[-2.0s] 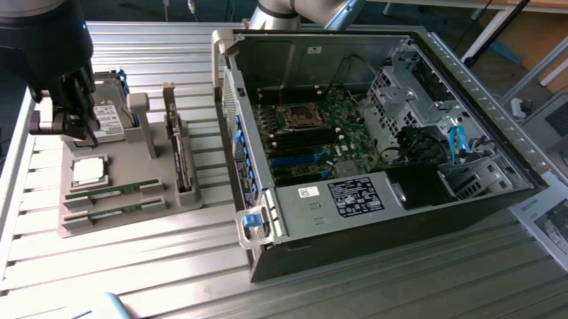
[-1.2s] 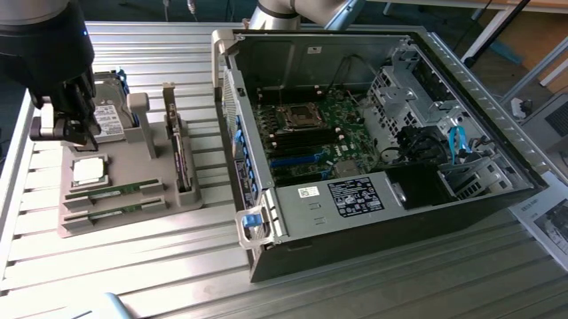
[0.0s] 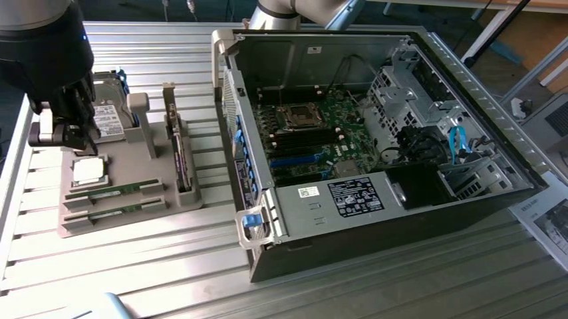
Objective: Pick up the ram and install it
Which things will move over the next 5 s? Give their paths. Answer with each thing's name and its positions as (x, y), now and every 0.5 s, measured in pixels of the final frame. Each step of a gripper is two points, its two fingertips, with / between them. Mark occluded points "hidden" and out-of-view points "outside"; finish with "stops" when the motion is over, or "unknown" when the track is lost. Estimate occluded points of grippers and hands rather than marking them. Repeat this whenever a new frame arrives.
black two-finger gripper: (86, 155)/(91, 139) (86, 159)/(90, 144) (85, 164)/(90, 148) (86, 167)/(90, 151) (87, 170)/(91, 154) (87, 171)/(92, 155) (89, 174)/(93, 158) (93, 178)/(96, 163) (96, 183)/(99, 168) (99, 187)/(102, 173) (102, 192)/(104, 178)

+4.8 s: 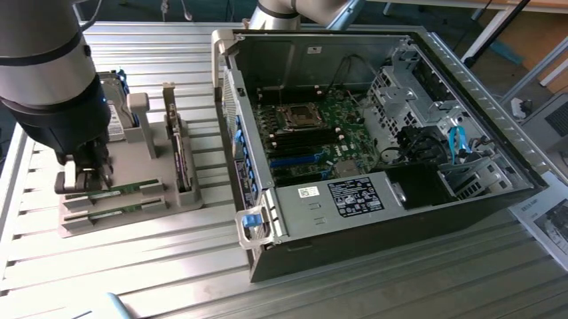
black two-finger gripper: (101, 190)/(103, 175) (104, 195)/(106, 181) (107, 199)/(109, 186) (109, 204)/(111, 191) (112, 208)/(112, 196) (113, 211)/(114, 199) stops

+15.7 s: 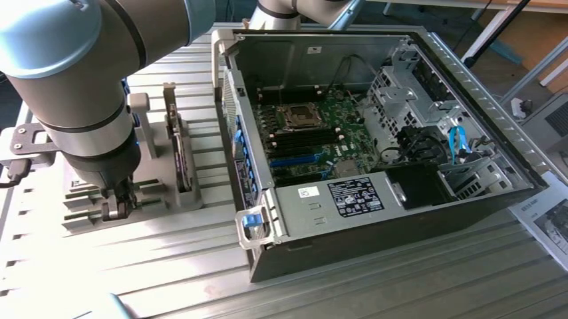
green RAM stick: (114, 211) (113, 210) (112, 208) (111, 206) (109, 203) (107, 200) (105, 197) (102, 193) (99, 190) (94, 182) (90, 176)
black two-finger gripper: (123, 208)/(123, 206) (123, 207)/(123, 206) (122, 206)/(122, 204) (121, 204)/(121, 202) (121, 202)/(121, 200) (120, 198)/(120, 197) (119, 195)/(119, 193) (117, 191)/(117, 189) (115, 187)/(115, 185) (111, 179)/(111, 178) (108, 173)/(108, 171)

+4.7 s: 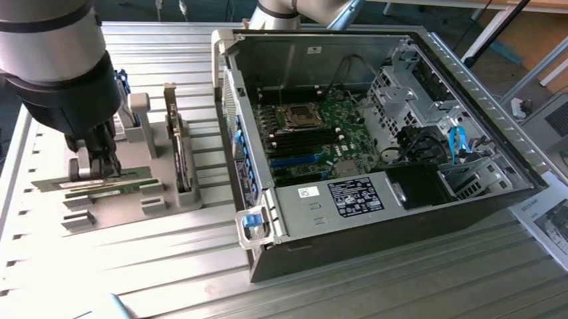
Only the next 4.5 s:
green RAM stick: (92, 179) (88, 173) (85, 167) (81, 161) (73, 152) (68, 146) (66, 143) (72, 141) (85, 140) (99, 138)
black two-finger gripper: (110, 176)/(110, 175) (107, 171)/(107, 169) (104, 164)/(104, 163) (100, 158)/(100, 156) (95, 148)/(95, 146) (92, 142)/(92, 140) (90, 138)/(90, 136) (95, 137)/(95, 135) (107, 136)/(107, 134) (120, 135)/(120, 133)

